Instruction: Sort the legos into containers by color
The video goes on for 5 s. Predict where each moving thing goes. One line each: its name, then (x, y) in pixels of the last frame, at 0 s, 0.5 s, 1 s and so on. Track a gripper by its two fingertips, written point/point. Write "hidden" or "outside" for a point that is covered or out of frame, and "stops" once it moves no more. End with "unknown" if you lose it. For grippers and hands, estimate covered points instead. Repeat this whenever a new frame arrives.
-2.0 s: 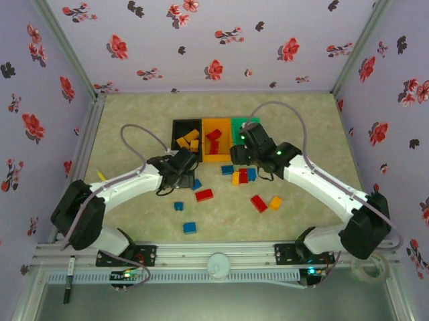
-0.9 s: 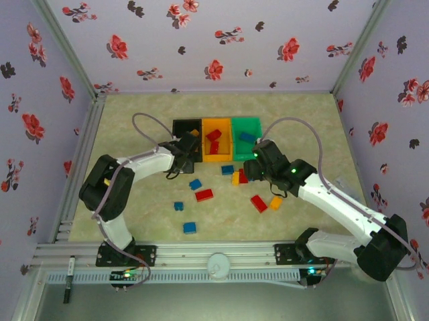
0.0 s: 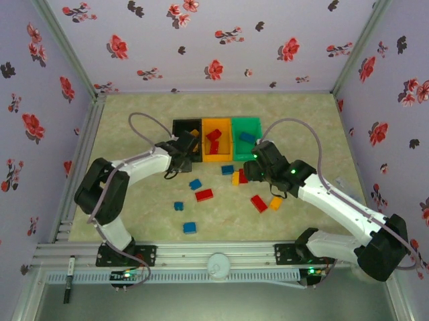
robot's left gripper: (174, 165)/(184, 165) (173, 157)/(183, 157) (179, 138)/(189, 137) (179, 122)/(193, 121) (173, 128)/(192, 127) (163, 153)/(183, 151) (159, 166)/(179, 163) stops
robot's right gripper: (249, 168)/(264, 167) (249, 168)/(264, 167) (248, 169)/(263, 167) (251, 172)/(267, 170) (252, 173)/(267, 172) (254, 184)/(269, 183) (255, 198)/(270, 198) (251, 200)/(265, 200) (252, 202)/(263, 201) (253, 200)/(260, 200) (238, 175)/(245, 174)

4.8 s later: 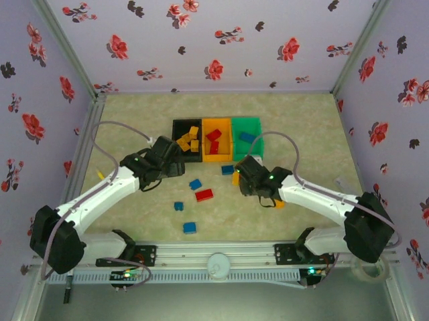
robot's left gripper: (158, 167)/(179, 165) (158, 170)/(178, 167) (154, 173)/(175, 170) (153, 174)/(175, 172) (155, 182)/(177, 181) (161, 197)/(182, 197) (169, 201)/(185, 201) (172, 203)/(186, 203) (174, 205)/(184, 205) (177, 202)/(185, 202) (198, 172)/(206, 173)
robot's right gripper: (246, 185)/(252, 184) (225, 155)/(232, 153) (218, 133)/(224, 132) (217, 128)/(228, 127) (221, 139)/(234, 137) (228, 151)/(242, 149) (232, 155)/(246, 153) (234, 158)/(247, 156) (234, 160)/(248, 158) (237, 162)/(251, 160) (245, 163)/(260, 161)

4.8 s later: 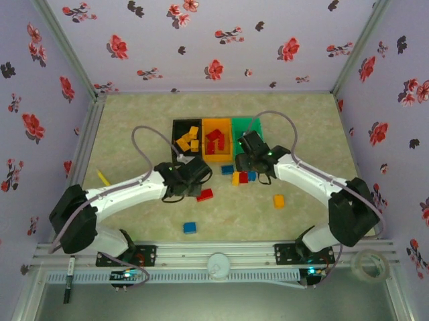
robot's left gripper: (186, 187)/(194, 187) (218, 149)/(226, 150) (240, 127)/(247, 129) (229, 131)/(245, 135) (196, 144)/(215, 147) (170, 168)/(189, 169) stops
robot's right gripper: (242, 162)/(256, 161) (255, 165)/(271, 164) (263, 172)/(278, 172) (263, 173)/(279, 173) (257, 175)/(272, 175) (249, 173)/(264, 173) (249, 174)/(263, 173) (251, 173)/(262, 173) (252, 172)/(259, 172) (252, 164)/(259, 163) (251, 140)/(258, 140)

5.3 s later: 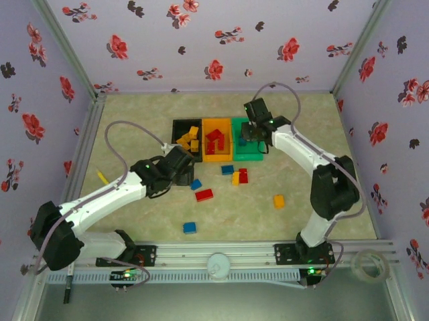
robot's left gripper: (169, 172)/(188, 172) (170, 172)/(189, 173) (172, 180)/(191, 180) (201, 182)/(219, 183) (224, 179)/(240, 182) (229, 180)/(239, 183) (227, 179)/(237, 182) (231, 179)/(236, 180) (225, 170)/(230, 171) (192, 148)/(197, 148) (175, 142)/(190, 143)
robot's right gripper: (247, 132)/(254, 132) (242, 135)/(255, 135) (249, 143)/(262, 143) (253, 156)/(265, 157) (258, 159)/(271, 160) (261, 161)/(274, 162) (262, 161)/(275, 162) (263, 162)/(276, 163) (264, 164)/(277, 165) (265, 169)/(278, 170) (266, 177)/(278, 179)

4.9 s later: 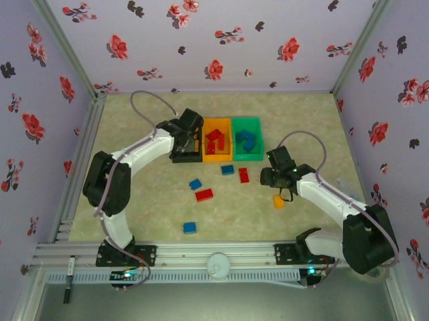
yellow lego brick: (279, 201) (279, 201) (279, 201) (278, 202) (276, 202) hidden hidden hidden hidden (182, 134) (182, 134)
robot's left gripper: (177, 143)/(186, 144) (174, 146)/(191, 147) (169, 164)/(187, 167) (169, 178)/(187, 183) (168, 179)/(186, 184) (168, 179)/(185, 184) (164, 179)/(182, 183) (162, 179)/(180, 182) (160, 180)/(178, 182) (159, 180)/(178, 182) (161, 188)/(180, 186)
robot's right gripper: (266, 177)/(278, 178) (267, 181)/(279, 182) (270, 191)/(284, 194) (270, 198)/(282, 200) (271, 198)/(279, 200) (259, 176)/(266, 177) (225, 149)/(232, 149) (198, 132)/(204, 132) (181, 122)/(187, 122) (181, 127)/(193, 126) (208, 140)/(221, 138)

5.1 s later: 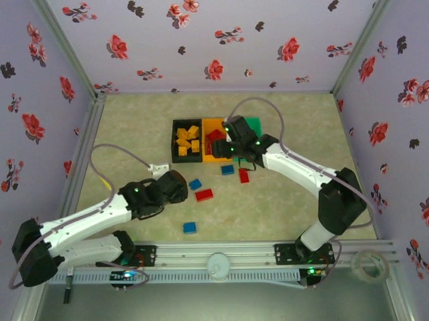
long red lego brick: (204, 195) (204, 195) hidden hidden hidden hidden hidden hidden (215, 134) stops
robot's left gripper: (163, 190)/(182, 187) (177, 196)/(198, 192) (190, 195)/(212, 190) (193, 196)/(215, 192) (196, 195)/(214, 192) (199, 194)/(214, 193) (202, 175)/(217, 175) (198, 136)/(213, 136) (207, 124)/(222, 125) (206, 122)/(225, 124) (186, 133)/(207, 135)
robot's right gripper: (216, 148)/(229, 147) (233, 160)/(247, 160) (238, 162)/(253, 162) (239, 162)/(254, 162) (240, 162)/(256, 163) (241, 163)/(257, 164) (245, 162)/(261, 162) (252, 165)/(268, 166) (257, 166)/(273, 167) (259, 168)/(275, 169) (256, 173)/(273, 174)

